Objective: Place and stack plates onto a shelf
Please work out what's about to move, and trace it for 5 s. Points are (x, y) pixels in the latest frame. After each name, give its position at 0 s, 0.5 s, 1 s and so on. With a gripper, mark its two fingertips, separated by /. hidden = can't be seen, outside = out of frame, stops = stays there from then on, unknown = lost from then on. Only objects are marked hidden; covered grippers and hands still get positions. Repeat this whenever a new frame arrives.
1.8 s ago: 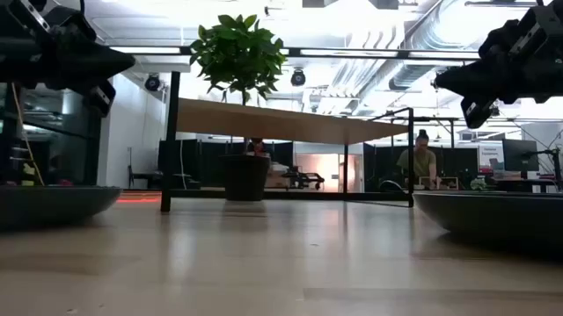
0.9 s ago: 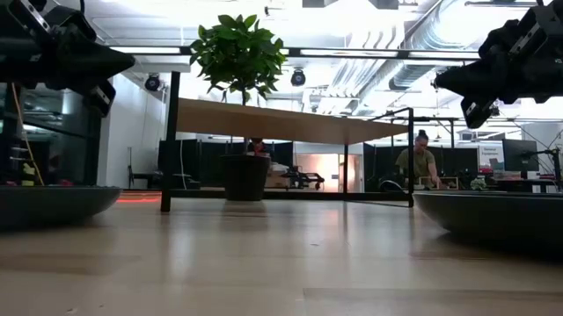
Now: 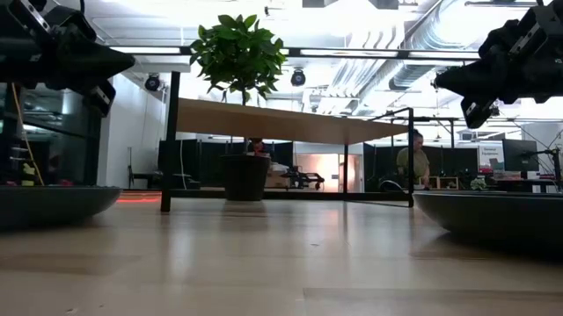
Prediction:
robot's right gripper: (437, 82)/(437, 82) (437, 82)/(437, 82) (437, 82)/(437, 82) (431, 65)/(431, 66) (441, 65)/(441, 65) (449, 103)/(453, 106) (486, 176)/(509, 180) (487, 196)/(508, 202) (493, 204)/(505, 209) (488, 194)/(489, 194) (471, 159)/(471, 159)

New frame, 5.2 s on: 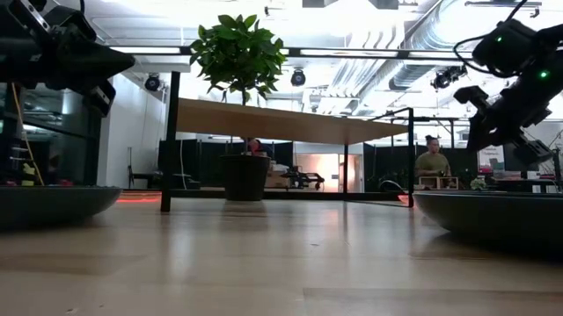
translucent red plate: (437, 200) (437, 200) (437, 200) (437, 200) (432, 200) (422, 195) (416, 163) (407, 132) (383, 126) (359, 119) (344, 115)
robot's right gripper: (469, 149)/(469, 149) (476, 164)/(476, 165) (479, 181)/(497, 191) (469, 196)/(485, 205) (460, 201)/(472, 209) (454, 194)/(454, 194) (443, 153)/(443, 153) (441, 125)/(441, 125) (408, 71)/(408, 71) (375, 95)/(375, 95) (367, 113)/(367, 113)

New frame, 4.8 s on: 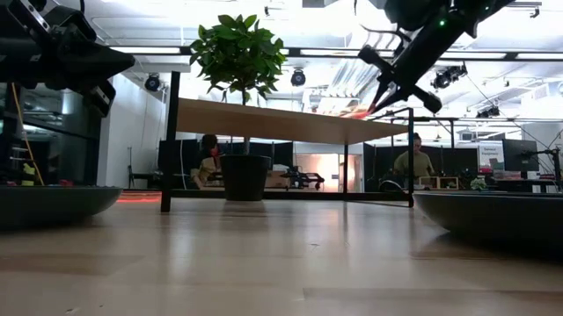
robot's left gripper: (129, 61)/(129, 61) (129, 61)/(129, 61) (129, 61)/(129, 61) (130, 60)/(129, 60) outside (57, 123)/(53, 115) (75, 176)/(70, 171) (84, 187)/(75, 184) (76, 208)/(68, 206) (57, 108)/(56, 107) outside
robot's right gripper: (369, 112)/(369, 112) (367, 113)/(369, 114) (367, 104)/(378, 112) outside outside outside outside outside outside outside outside

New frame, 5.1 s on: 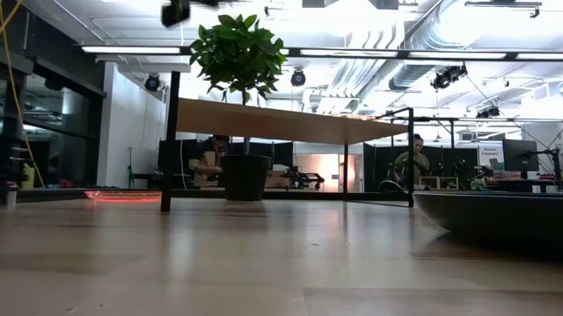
dark gray plate: hidden (237, 87) (236, 97) (253, 99) stops
dark gray plate: (505, 211) (505, 211) (505, 211) (505, 211) (505, 211) (505, 211) (505, 211) (505, 211) (476, 156) (439, 87) (403, 18)
robot's left gripper: (217, 13)/(217, 13) (217, 90)/(217, 90) (212, 98)/(214, 96) (208, 88)/(213, 84) (187, 4)/outside outside outside stops
robot's right gripper: outside outside outside outside outside (486, 29)/(498, 48) (555, 155)/outside outside outside (539, 128)/(539, 128) outside

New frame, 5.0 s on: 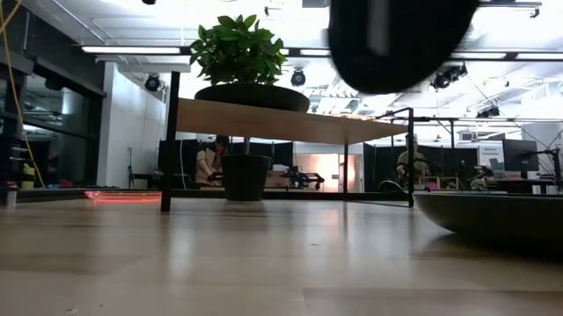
dark gray plate: (403, 18) (304, 42) (259, 62) (252, 78) (252, 83) (252, 89) stops
dark gray plate: (530, 222) (530, 222) (530, 222) (530, 222) (530, 222) (530, 222) (530, 222) hidden hidden hidden (261, 59)
robot's right gripper: outside outside (281, 72)/(281, 72) (282, 76)/(280, 75) (336, 31)/(332, 41) (496, 65)/(498, 87) outside outside (547, 62)/(547, 62) (343, 24)/(343, 24) (304, 78)/(304, 78)

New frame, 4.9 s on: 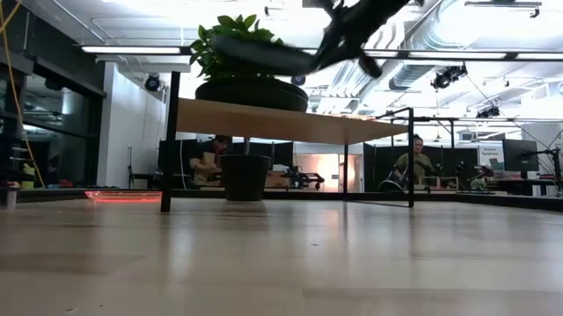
dark gray plate: (263, 56) (255, 68) (246, 80) (243, 85) stops
translucent red plate: (126, 196) (126, 196) (126, 196) (126, 196) (126, 196) (126, 196) (126, 196) (129, 196) (132, 196) (131, 195) (124, 176)
robot's left gripper: outside outside outside outside (152, 61)/(157, 57) (134, 132)/(138, 131) (127, 160)/(128, 160) (128, 182)/(128, 182) (121, 196)/(121, 198) (127, 195)/(127, 195) (123, 170)/(123, 170)
robot's right gripper: (311, 71)/(311, 71) (292, 95)/(292, 95) (286, 81)/(296, 93) (320, 35)/(330, 54) (365, 25)/(376, 42) (365, 25)/(376, 42) (365, 28)/(377, 44) (364, 31)/(377, 45) (364, 31)/(377, 46) (365, 34)/(379, 48) (367, 35)/(380, 49)

